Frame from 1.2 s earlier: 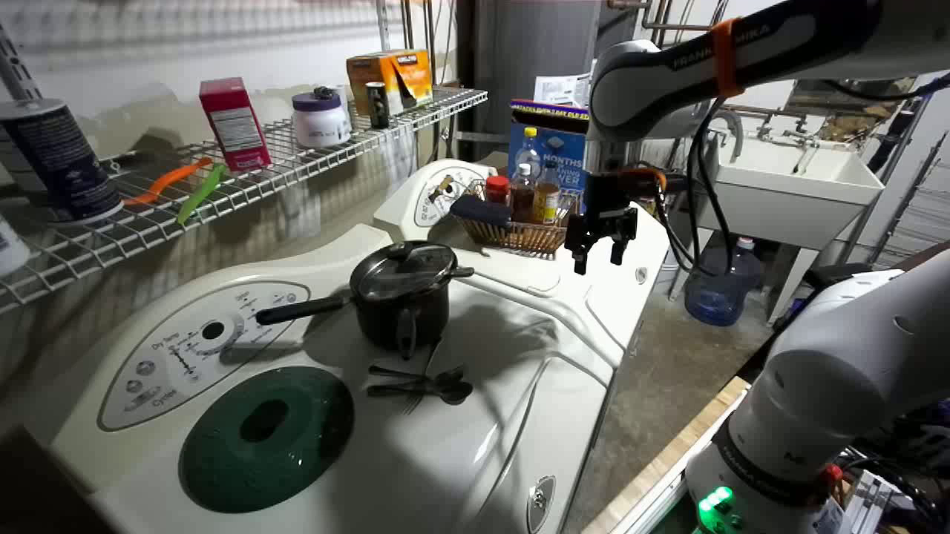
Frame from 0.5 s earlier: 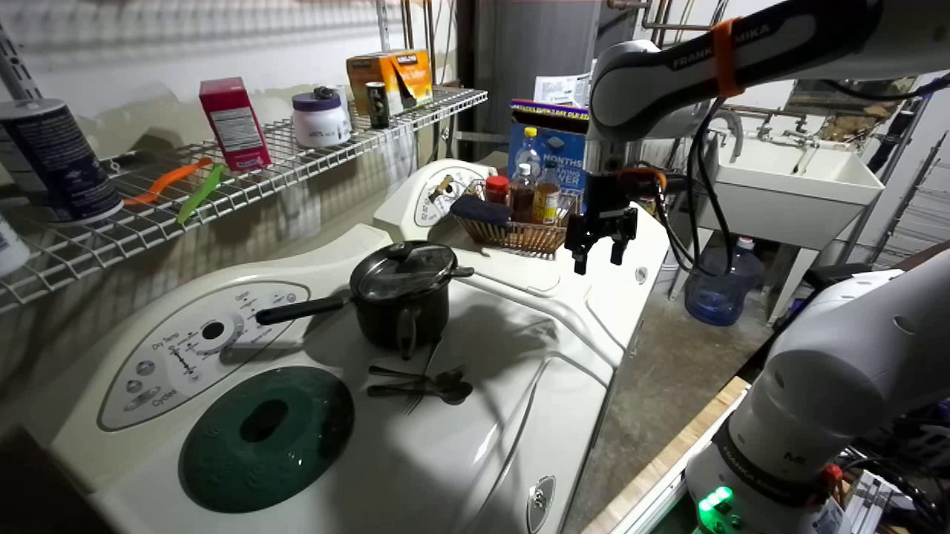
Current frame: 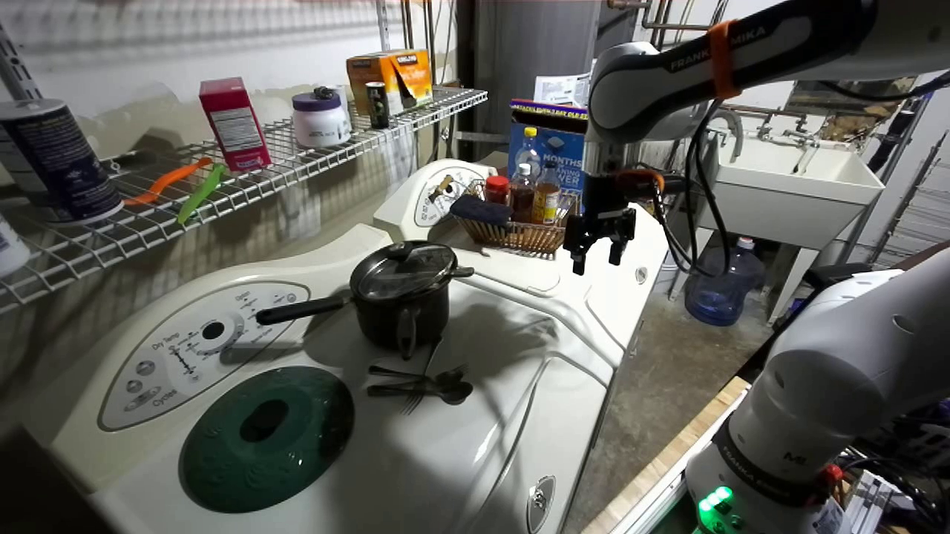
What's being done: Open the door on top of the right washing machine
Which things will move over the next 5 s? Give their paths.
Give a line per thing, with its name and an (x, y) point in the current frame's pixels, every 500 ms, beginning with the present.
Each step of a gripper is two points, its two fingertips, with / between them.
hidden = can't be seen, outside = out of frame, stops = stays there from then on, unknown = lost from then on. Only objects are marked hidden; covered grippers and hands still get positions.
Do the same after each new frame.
gripper: (614, 263)/(580, 273) (588, 261)/(557, 270) (588, 261)/(563, 272) (585, 257)/(563, 269) (574, 260)/(553, 270) (566, 260)/(546, 268) (561, 261)/(541, 266) (556, 264)/(537, 269) (554, 266)/(535, 270) stops

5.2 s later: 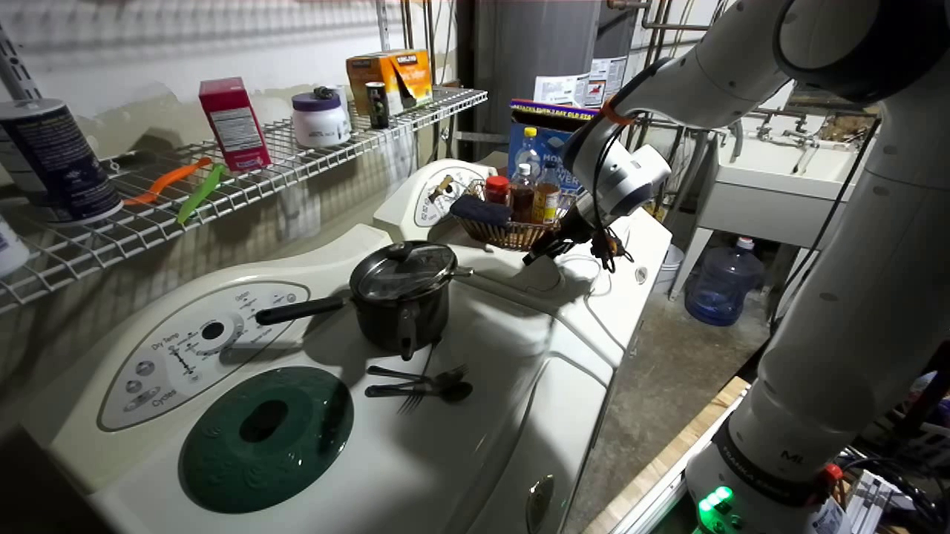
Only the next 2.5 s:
gripper: (545, 262)/(527, 264) (521, 249)/(507, 248) (514, 247)/(502, 242) (522, 251)/(508, 241) (555, 235)/(529, 227) (583, 207)/(553, 210)

